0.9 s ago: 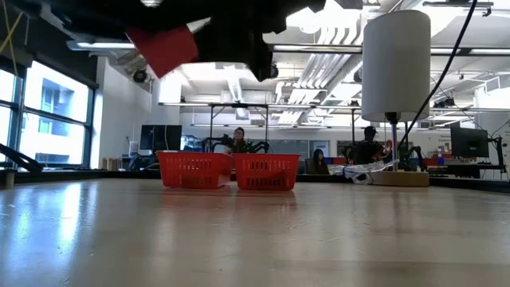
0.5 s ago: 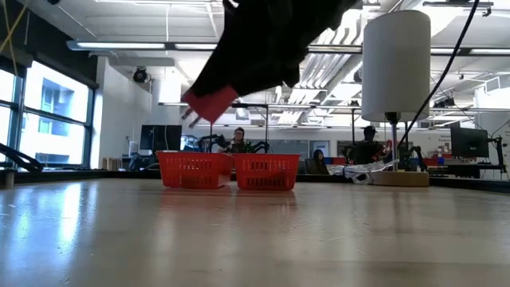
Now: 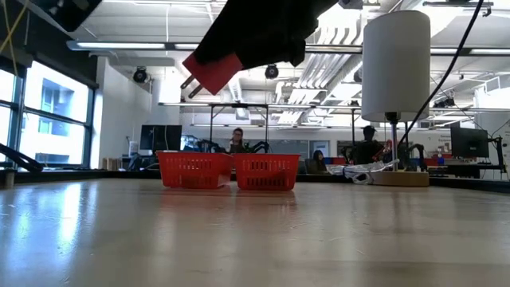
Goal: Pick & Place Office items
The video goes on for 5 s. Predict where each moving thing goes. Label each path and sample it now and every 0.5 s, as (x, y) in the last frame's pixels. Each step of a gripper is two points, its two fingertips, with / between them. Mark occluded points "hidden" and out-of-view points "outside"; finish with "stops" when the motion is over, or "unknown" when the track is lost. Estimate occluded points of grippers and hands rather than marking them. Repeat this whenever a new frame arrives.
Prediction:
red plug adapter: (212, 69) (214, 54) (213, 50) (213, 52) (213, 54) (211, 56) (210, 55) (211, 55) (213, 72) (206, 114) (198, 130)
robot's left gripper: outside (161, 21)/outside (197, 72)/(185, 35) (211, 86)/(203, 59) (219, 92)/(211, 60) (220, 87)/(216, 65) (216, 81)/(212, 68) (214, 81)/(209, 67) (221, 78)/(225, 67) (198, 130)/(205, 126) (185, 141)/(190, 139)
robot's right gripper: (200, 60)/(211, 70) (202, 45)/(211, 58) (201, 37)/(210, 52) (200, 42)/(209, 56) (200, 43)/(208, 57) (199, 47)/(208, 60) (196, 42)/(208, 64) (244, 8)/(251, 31) (281, 26)/(284, 44) (287, 43)/(291, 55) (279, 56)/(285, 64)

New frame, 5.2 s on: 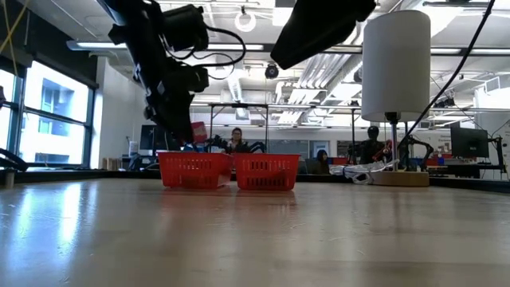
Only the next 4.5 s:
red plug adapter: (194, 134) (192, 151) (193, 160) (194, 170) stops
robot's left gripper: (183, 143)/(188, 140) (180, 158)/(184, 156) (187, 152)/(191, 149) (190, 133)/(195, 129) (159, 109)/(159, 106) (146, 39)/(146, 39) (130, 32)/(130, 32) (115, 48)/(115, 48) (104, 70)/(104, 70) (106, 69)/(106, 69)
robot's right gripper: (274, 62)/(281, 68) (268, 74)/(276, 78) (268, 76)/(274, 81) (266, 74)/(271, 81) (309, 97)/(308, 97) (365, 33)/(365, 33) (397, 42)/(397, 43) (413, 82)/(413, 82) (416, 80)/(416, 80) (425, 91)/(425, 91)

